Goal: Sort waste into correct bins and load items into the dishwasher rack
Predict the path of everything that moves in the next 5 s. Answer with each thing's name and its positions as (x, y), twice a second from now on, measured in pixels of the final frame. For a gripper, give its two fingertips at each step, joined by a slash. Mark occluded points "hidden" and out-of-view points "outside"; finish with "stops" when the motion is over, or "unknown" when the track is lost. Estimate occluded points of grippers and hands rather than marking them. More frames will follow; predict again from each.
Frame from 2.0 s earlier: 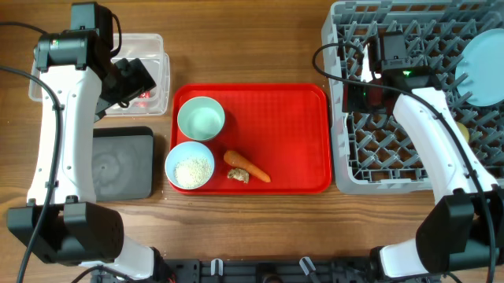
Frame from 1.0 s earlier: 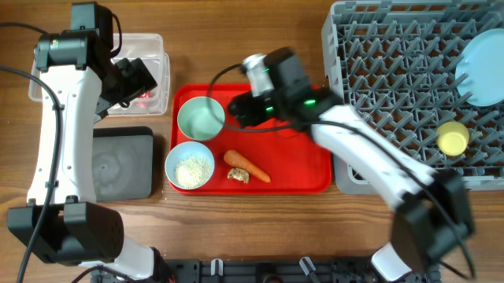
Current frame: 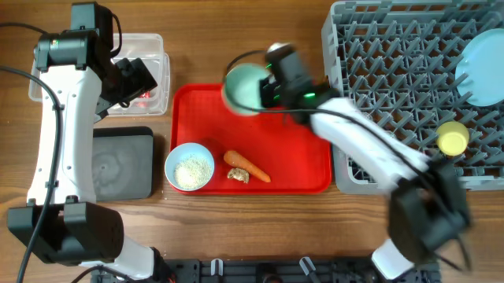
green bowl: (247, 89) hidden (475, 84) (475, 84) (451, 78) hidden hidden hidden hidden hidden hidden
light blue bowl: (190, 167) (190, 167) (190, 167) (190, 167) (190, 167) (190, 167) (190, 167) (190, 167) (189, 167) (185, 165) (170, 152)
white rice: (192, 173) (192, 173) (192, 173) (192, 173) (192, 173) (192, 173) (192, 173) (192, 173) (192, 173) (187, 172) (172, 160)
robot's left gripper: (108, 111)/(147, 89) (109, 111)/(148, 89) (109, 111)/(148, 89) (109, 111)/(148, 89) (109, 111)/(148, 89) (109, 111)/(148, 89) (123, 114)/(162, 94) (168, 157)/(207, 145) (197, 170)/(221, 165) (210, 164)/(210, 164) (200, 152)/(200, 152)
robot's right gripper: (275, 80)/(276, 80) (424, 64)/(425, 64) (485, 82)/(486, 82) (488, 80)/(489, 80) (450, 75)/(455, 75) (411, 86)/(426, 84) (361, 78)/(396, 76) (351, 85)/(384, 83) stops

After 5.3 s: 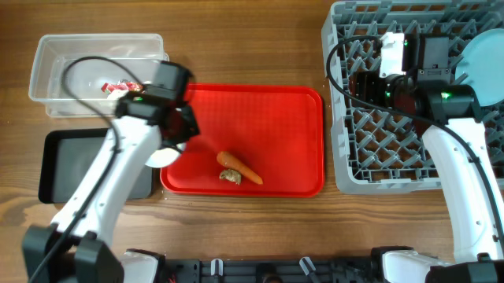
light blue bowl: (161, 145) (124, 135) (116, 136) (115, 139) (115, 135) (116, 133) (115, 133) (113, 133) (115, 133) (143, 126) (199, 105)
white rice: (162, 153) (122, 144) (113, 146) (113, 161) (113, 167) stops
robot's left gripper: (180, 133)/(180, 133) (133, 119)/(133, 119) (115, 121)/(115, 121) (111, 130)/(111, 130) (108, 129)/(108, 129) (111, 130)/(111, 130) (111, 130)/(111, 130) (109, 128)/(109, 128) (111, 129)/(111, 129) (137, 125)/(137, 125) (213, 100)/(214, 100)

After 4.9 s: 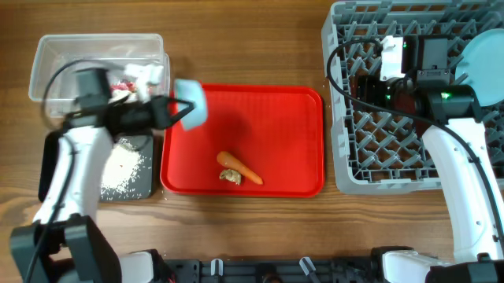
light blue bowl: (190, 104) (236, 112) (263, 117) (263, 117) (265, 115) (302, 80) (401, 14) (452, 4) (426, 12) (411, 21) (402, 30)
robot's left gripper: (196, 104)/(196, 104) (256, 110)/(257, 110) (240, 105)/(256, 108) (172, 124)/(202, 120) (166, 126)/(196, 120) stops
robot's right gripper: (353, 90)/(386, 88) (353, 93)/(386, 91) (342, 85)/(374, 82) (288, 98)/(309, 95) (280, 121)/(281, 121) (317, 77)/(317, 77) (450, 6)/(451, 6) (475, 2)/(475, 2) (438, 22)/(444, 21) (409, 43)/(422, 38) (400, 39)/(413, 35)

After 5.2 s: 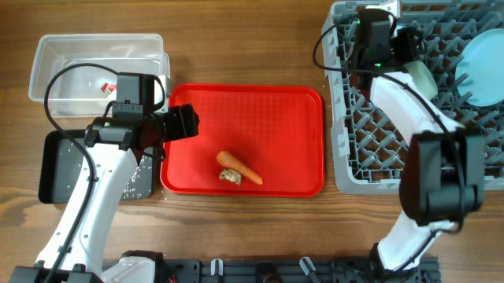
light blue bowl: (398, 34) hidden (387, 48) stops
carrot: (239, 167) (239, 167) (239, 167) (239, 167) (240, 167) (241, 166) (237, 160) (186, 147) (132, 144) (96, 159) (94, 172)
robot's left gripper: (166, 125)/(197, 119) (164, 126)/(198, 120) (176, 145)/(210, 130) (214, 160)/(248, 148) (221, 161)/(246, 151) (228, 156)/(241, 150) (232, 145)/(241, 142) (189, 120)/(197, 115) (101, 133)/(108, 125) (67, 160)/(72, 152) (76, 174)/(85, 160)
robot's right gripper: (405, 36)/(421, 32) (351, 69)/(381, 60) (301, 103)/(327, 96) (301, 103)/(326, 97) (302, 103)/(327, 97) stops

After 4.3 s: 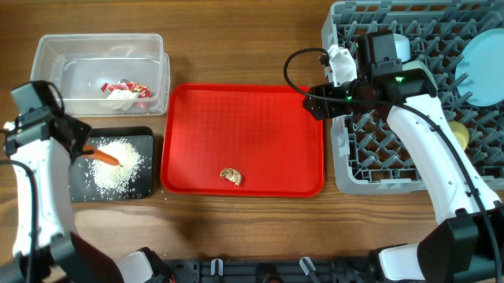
carrot: (96, 154) (95, 167) (93, 178) (88, 182) stops
robot's left gripper: (69, 151)/(75, 142) (77, 170)/(82, 162) (75, 171)/(85, 154) (142, 127)/(162, 110) (212, 153)/(239, 148) (220, 171)/(248, 169) (222, 177)/(242, 174) (231, 174)/(235, 174) (215, 158)/(219, 157) (139, 128)/(142, 126) (83, 140)/(87, 135)

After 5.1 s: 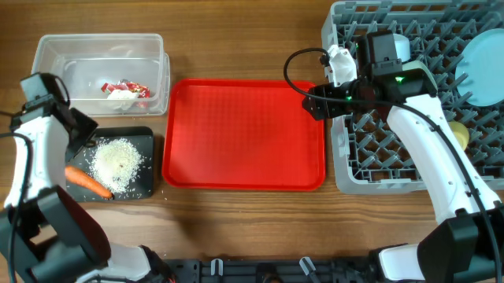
robot's left gripper: (80, 145)/(84, 141) (78, 164)/(88, 152) (78, 156)/(94, 137) (144, 137)/(181, 124) (142, 157)/(181, 146) (124, 151)/(167, 143) (122, 154)/(165, 146) stops
robot's right gripper: (304, 105)/(330, 99) (304, 105)/(330, 99) (302, 103)/(331, 96) (303, 89)/(338, 85) (339, 109)/(378, 115) (360, 138)/(405, 138) (360, 143)/(405, 143) (364, 149)/(410, 147) (358, 141)/(404, 133) (356, 143)/(399, 140) (355, 144)/(398, 141)

